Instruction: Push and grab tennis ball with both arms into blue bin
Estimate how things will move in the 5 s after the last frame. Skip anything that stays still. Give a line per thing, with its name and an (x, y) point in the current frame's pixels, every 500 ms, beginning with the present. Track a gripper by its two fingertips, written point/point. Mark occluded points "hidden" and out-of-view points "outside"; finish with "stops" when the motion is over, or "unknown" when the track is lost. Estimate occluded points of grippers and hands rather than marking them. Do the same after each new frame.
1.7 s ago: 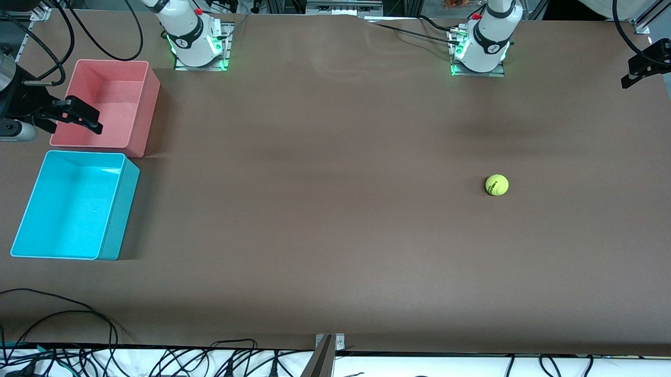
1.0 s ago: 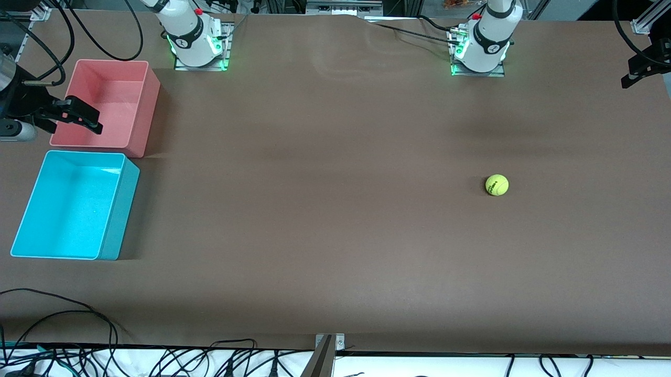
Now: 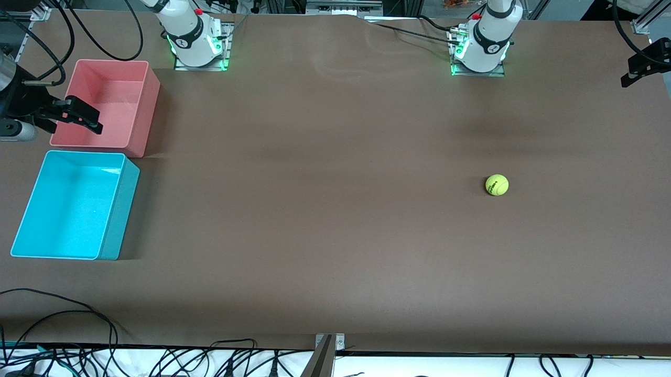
robot's left gripper: (624, 83)/outside (623, 83)/(670, 86) (621, 83)/(669, 86) (628, 81)/outside (622, 88)/(669, 94) (600, 122)/(642, 128) (561, 157)/(596, 163) (539, 168)/(570, 179) (529, 173)/(549, 192) (534, 183)/(537, 188) (528, 189)/(528, 189)

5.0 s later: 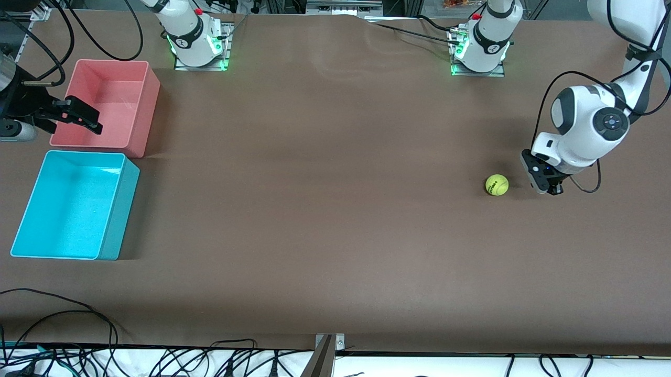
yellow tennis ball: (497, 185) (497, 185) (461, 180) (405, 172) (357, 165) (318, 159) (291, 159) (272, 156) (270, 158) stops
robot's left gripper: (528, 189)/(528, 189) (490, 190)/(490, 190) (535, 195)/(535, 195) (549, 194)/(554, 202) (569, 166)/(592, 192) (593, 124)/(635, 149) (580, 97)/(627, 114) (574, 75)/(618, 84) stops
robot's right gripper: (58, 130)/(99, 131) (58, 130)/(99, 131) (58, 130)/(99, 131) (58, 130)/(100, 131) (67, 126)/(108, 126) (110, 119)/(148, 116) (170, 132)/(203, 125) (214, 145)/(242, 137) (239, 154)/(266, 146) (253, 161)/(278, 153) (257, 164)/(281, 156)

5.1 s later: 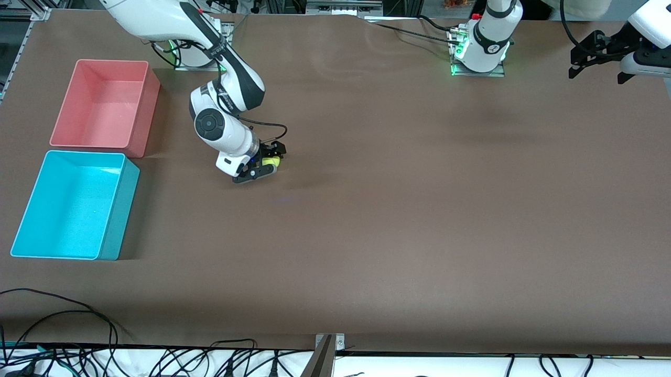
yellow tennis ball: (270, 162) (270, 162) (262, 163) (224, 171) (149, 179) (103, 175) (101, 169) (104, 170) (111, 175) stops
robot's left gripper: (573, 77)/(617, 82) (572, 80)/(615, 86) (581, 83)/(626, 88) (578, 92)/(622, 96) (592, 89)/(638, 93) (587, 97)/(631, 101) stops
robot's right gripper: (258, 164)/(281, 156) (258, 161)/(275, 155) (224, 166)/(244, 159) (148, 184)/(170, 176) (91, 178)/(112, 172) (93, 172)/(112, 167) (99, 172)/(115, 168) (91, 175)/(115, 169) (76, 173)/(101, 166) (58, 156)/(89, 146) (53, 151)/(89, 141)

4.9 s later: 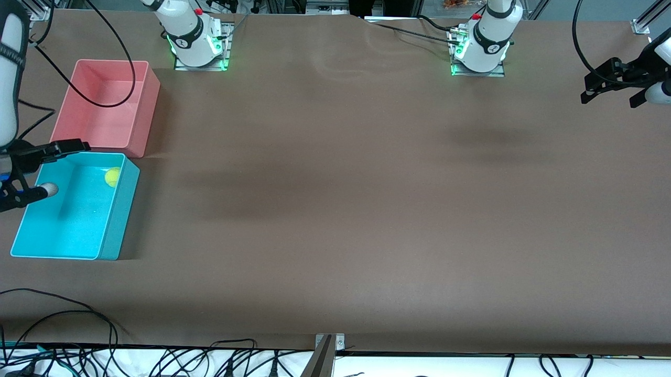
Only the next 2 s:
robot's right gripper: (56, 150)/(92, 139) (51, 152)/(89, 143) (70, 133)/(108, 128) (73, 120)/(111, 116) (78, 127)/(118, 125)

